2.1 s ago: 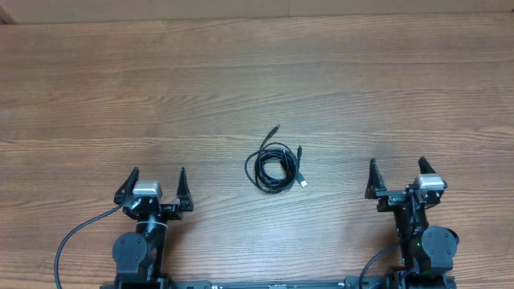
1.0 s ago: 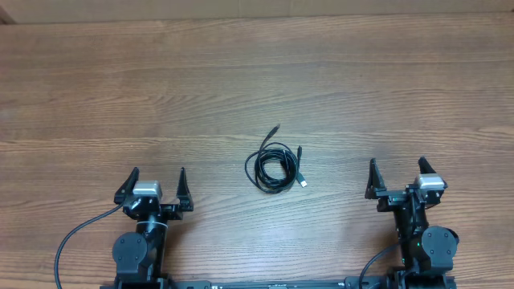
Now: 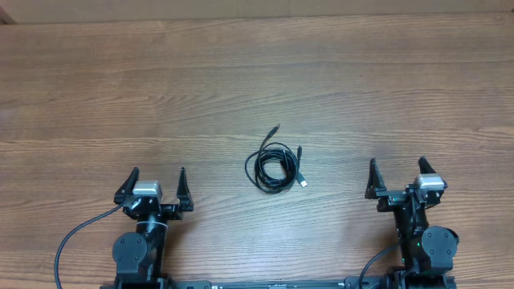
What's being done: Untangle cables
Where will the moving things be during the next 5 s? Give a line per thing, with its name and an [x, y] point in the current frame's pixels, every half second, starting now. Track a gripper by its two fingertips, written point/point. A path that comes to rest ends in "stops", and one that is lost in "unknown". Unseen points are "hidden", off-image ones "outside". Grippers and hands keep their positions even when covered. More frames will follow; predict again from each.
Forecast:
robot's left gripper: [139, 170]/[182, 169] [139, 170]/[182, 169] [139, 170]/[182, 169] [139, 170]/[182, 169] [139, 170]/[182, 169] [153, 167]/[193, 171] [167, 159]/[207, 188] [170, 158]/[211, 167] [192, 170]/[232, 168] [205, 175]/[245, 158] [235, 175]/[271, 163]
robot's right gripper: [374, 165]/[418, 162] [374, 165]/[418, 162] [374, 165]/[418, 162] [374, 165]/[418, 162] [374, 165]/[418, 162] [360, 170]/[400, 160] [383, 183]/[427, 157] [376, 176]/[418, 162] [356, 175]/[383, 174] [352, 161]/[378, 179] [346, 162]/[372, 187]

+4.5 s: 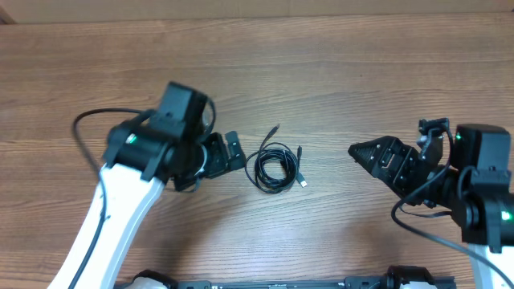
long black USB cable: [276, 166] [276, 166] [276, 166] [277, 167] [278, 167] [282, 162] [292, 132] [297, 133] [280, 134] [291, 140] [301, 147]
short thin black cable: [274, 164] [274, 164] [274, 164] [276, 164] [279, 164] [284, 159] [300, 132] [307, 137] [294, 137] [303, 143] [312, 151]
robot's left gripper: [205, 175]/[245, 158] [235, 175]/[271, 163] [250, 180]/[275, 171] [255, 181]/[273, 175] [266, 175]/[267, 175] [266, 165]/[266, 165] [288, 132]/[288, 131] [291, 133]/[291, 133] [265, 133]/[265, 133] [295, 141]/[296, 141] [272, 147]/[272, 147]
robot's right gripper: [352, 161]/[378, 179] [346, 162]/[372, 187] [346, 163]/[372, 187] [346, 164]/[372, 187] [345, 164]/[372, 187] [346, 161]/[372, 183] [345, 157]/[371, 179] [330, 159]/[357, 178] [322, 158]/[348, 172] [326, 155]/[346, 165] [345, 160]/[347, 160]

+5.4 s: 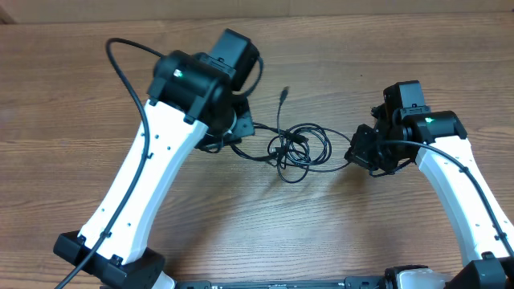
long black USB cable: [291, 146] [288, 151] [284, 151] [281, 154] [277, 157] [272, 159] [267, 159] [254, 154] [217, 127] [214, 135] [237, 139]
short thin black cable: [309, 153] [299, 159] [294, 156] [290, 157] [285, 158] [283, 159] [283, 158] [286, 157] [300, 153] [297, 151] [348, 120]
robot's left gripper: [229, 138]/[230, 137] [185, 124]/[189, 122] [178, 128]/[198, 120] [234, 149]/[262, 143] [249, 149]/[280, 150] [268, 149]/[294, 155] [286, 156]/[287, 157] [282, 134]/[282, 134] [180, 98]/[181, 98] [201, 102]/[201, 102] [240, 97]/[240, 97]
robot's right gripper: [351, 162]/[351, 162] [366, 161]/[366, 161] [343, 151]/[343, 151] [323, 158]/[323, 158] [312, 152]/[312, 152] [311, 151]/[311, 151] [313, 157]/[313, 157] [343, 158]/[343, 158] [371, 151]/[371, 151] [356, 140]/[356, 140] [400, 71]/[400, 71]

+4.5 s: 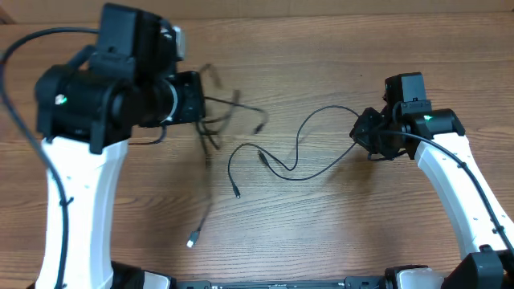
long black USB cable: [214, 135] [237, 139] [259, 143] [255, 136] [257, 135] [258, 135] [258, 135] [258, 135] [258, 133] [260, 122] [272, 99]
short thin black cable: [297, 151] [348, 120] [398, 90] [415, 77] [410, 82] [407, 85] stops
robot's left gripper: [201, 102]/[201, 102] [240, 97]/[240, 97] [245, 106]/[281, 103] [222, 120]/[265, 114] [204, 136]/[248, 127] [198, 175]/[239, 172] [199, 184]/[235, 189] [213, 181]/[238, 192] [218, 188]/[228, 192] [230, 170]/[230, 170] [254, 101]/[254, 101]
robot's right gripper: [356, 140]/[356, 140] [400, 71]/[400, 71] [445, 51]/[445, 51] [442, 59]/[442, 59] [433, 68]/[433, 68] [429, 67]/[429, 67] [424, 66]/[424, 66] stops

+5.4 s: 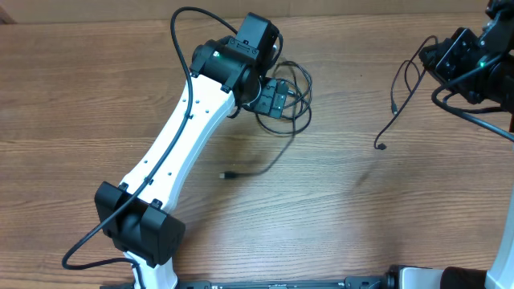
short thin black cable: [406, 87] [412, 84] [415, 75] [382, 33] [375, 28] [391, 46] [403, 61] [407, 67] [401, 51] [416, 47] [431, 59]
robot's right gripper: [423, 67]/[423, 67] [427, 66]/[427, 66] [435, 54]/[435, 54] outside outside outside [454, 19]/[483, 47] [443, 36]/[474, 59] [446, 28]/[446, 28] outside/[492, 4] [494, 36]/outside

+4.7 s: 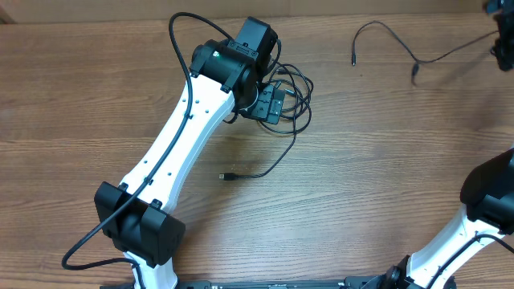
short thin black cable: [429, 51] [433, 63] [437, 75] [437, 75] [437, 75] [438, 76] [440, 70] [440, 64] [436, 73] [432, 81] [430, 87]
robot's right gripper: [486, 11]/[498, 49] [499, 49]/outside [471, 60]/[503, 85] [436, 86]/[469, 99] [423, 98]/[452, 103] [428, 104]/[441, 107] [446, 80]/[446, 80] [468, 7]/[468, 7] [410, 8]/[439, 29] [466, 53]/[497, 78] [486, 99]/[512, 128]

